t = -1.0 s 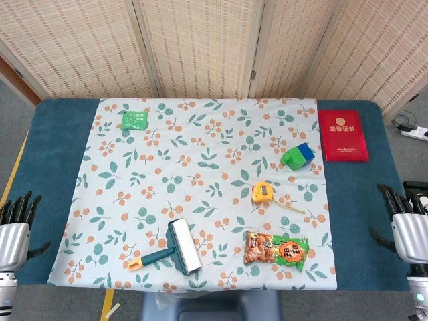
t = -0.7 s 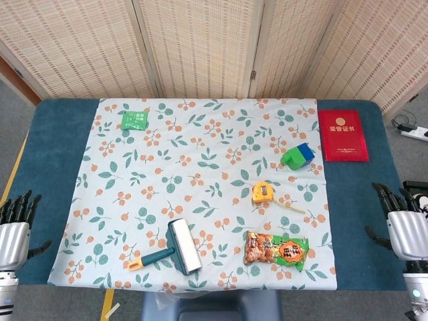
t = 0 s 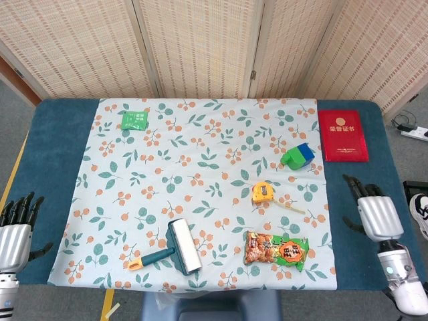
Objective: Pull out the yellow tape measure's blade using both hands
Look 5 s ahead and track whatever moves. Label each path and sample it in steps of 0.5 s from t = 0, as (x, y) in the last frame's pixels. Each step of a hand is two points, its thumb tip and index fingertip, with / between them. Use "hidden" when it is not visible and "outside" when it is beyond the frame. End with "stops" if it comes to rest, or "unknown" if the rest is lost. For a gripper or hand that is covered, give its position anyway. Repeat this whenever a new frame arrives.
yellow tape measure: (262, 193) (262, 193) (262, 193) (262, 193) (260, 190) (253, 183) (226, 178) (206, 177) (197, 178) (194, 180) (194, 180)
left robot hand: (52, 243)/(43, 197) (48, 245)/(37, 199) (49, 244)/(38, 198) (49, 244)/(38, 197) (64, 236)/(56, 191) (102, 217)/(100, 175) (156, 205)/(161, 160) (174, 199)/(179, 152) (186, 195)/(192, 148) (191, 192)/(196, 146) (189, 188)/(193, 144)
right robot hand: (344, 217)/(344, 175) (298, 203)/(285, 168) (275, 202)/(259, 173) (268, 203)/(253, 177) (263, 201)/(252, 179) (255, 195)/(247, 172) (225, 191)/(221, 166) (205, 189)/(201, 165) (196, 190)/(192, 166) (193, 192)/(189, 168) (193, 192)/(188, 168)

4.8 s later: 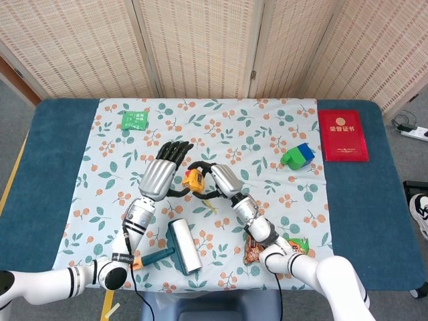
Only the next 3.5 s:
yellow tape measure: (193, 181) (195, 180) (197, 179) (198, 177) (199, 176) (200, 173) (212, 172) (239, 174)
left robot hand: (189, 189)/(193, 144) (189, 187)/(192, 144) (187, 181)/(190, 146) (188, 178)/(189, 160) (188, 176)/(187, 171) (185, 173)/(185, 171) (178, 167)/(177, 164) (148, 152)/(148, 150)
right robot hand: (193, 193)/(188, 169) (194, 192)/(189, 167) (196, 191)/(192, 166) (197, 189)/(193, 165) (197, 188)/(194, 164) (198, 185)/(195, 160) (211, 183)/(207, 159) (238, 185)/(235, 162)

